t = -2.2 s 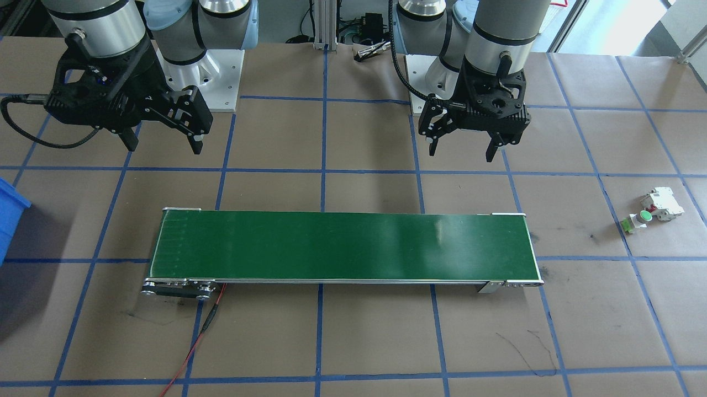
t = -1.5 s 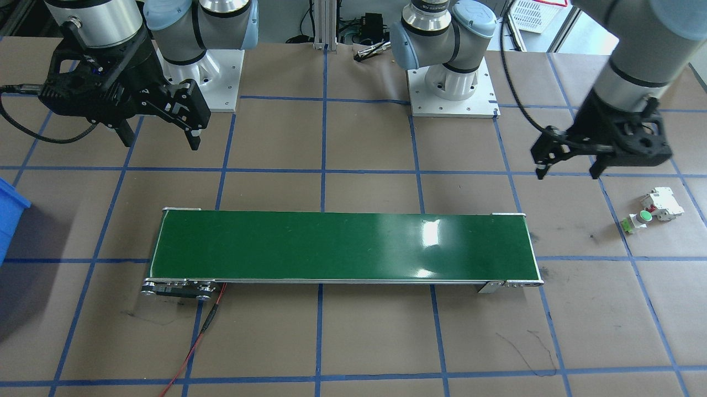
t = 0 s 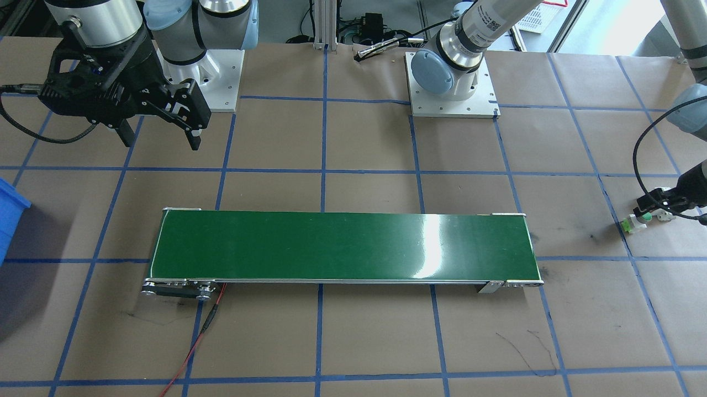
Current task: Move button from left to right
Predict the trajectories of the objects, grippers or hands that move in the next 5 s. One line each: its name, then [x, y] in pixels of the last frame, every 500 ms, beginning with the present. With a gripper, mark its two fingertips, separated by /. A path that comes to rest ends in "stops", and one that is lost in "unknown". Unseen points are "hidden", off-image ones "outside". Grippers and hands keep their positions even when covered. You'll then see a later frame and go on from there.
green push button: [635, 223] [635, 223] [635, 223] hidden hidden [638, 211] [608, 221] [568, 236] [542, 242] [530, 242] [510, 241]
robot's left gripper: [675, 213]/[640, 215] [661, 218]/[629, 220] [644, 228]/[620, 229] [635, 229]/[619, 230] [648, 227]/[631, 227] [652, 216]/[631, 215] [588, 227]/[563, 223] [562, 240]/[537, 236] [551, 255]/[528, 252] [538, 252]/[516, 250] [533, 246]/[511, 243]

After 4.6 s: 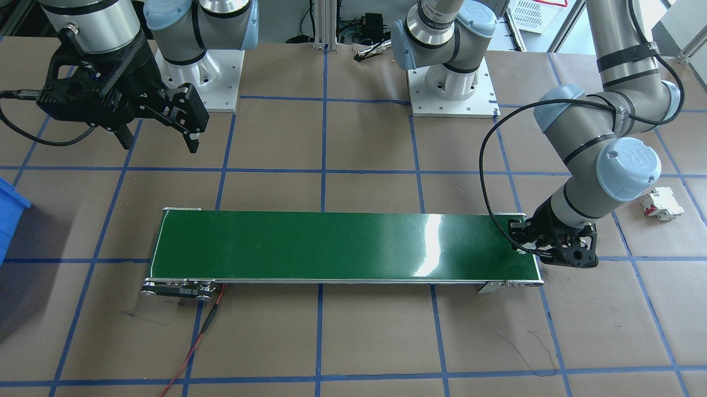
green push button: [527, 241] [504, 241] [482, 241] [460, 240] [434, 240] [408, 240] [384, 239] [361, 239] [337, 239] [313, 239] [289, 238]
robot's left gripper: [534, 250]/[512, 248] [532, 244]/[510, 242] [505, 208]/[458, 201] [491, 170]/[443, 166] [503, 168]/[454, 167] [507, 169]/[458, 169] stops
robot's right gripper: [194, 150]/[132, 146] [194, 150]/[133, 146] [194, 149]/[132, 146] [194, 150]/[130, 149] [198, 155]/[137, 154] [200, 156]/[139, 156] [200, 156]/[139, 156] [206, 168]/[147, 167] [228, 190]/[175, 192] [242, 211]/[193, 213] [251, 234]/[205, 236]

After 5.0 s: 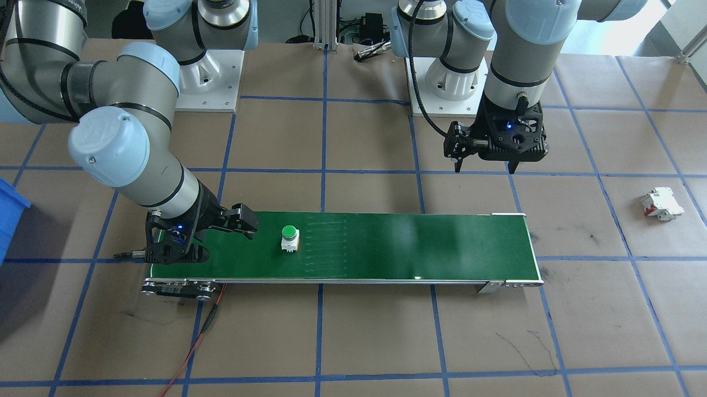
green push button: [289, 238] [264, 239] [239, 240] [213, 241] [193, 241] hidden hidden hidden hidden hidden hidden
robot's right gripper: [251, 234]/[205, 236] [259, 237]/[215, 237] [256, 240]/[213, 238] [229, 243]/[206, 241] [182, 244]/[182, 244] [94, 229]/[94, 229] outside outside outside outside outside

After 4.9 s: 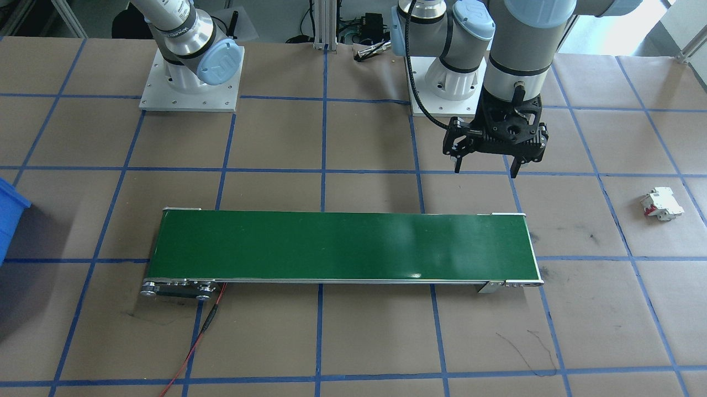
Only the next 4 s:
robot's right gripper: outside outside [48, 138]/outside [177, 132]/[112, 136] [235, 127]/[174, 132] stops

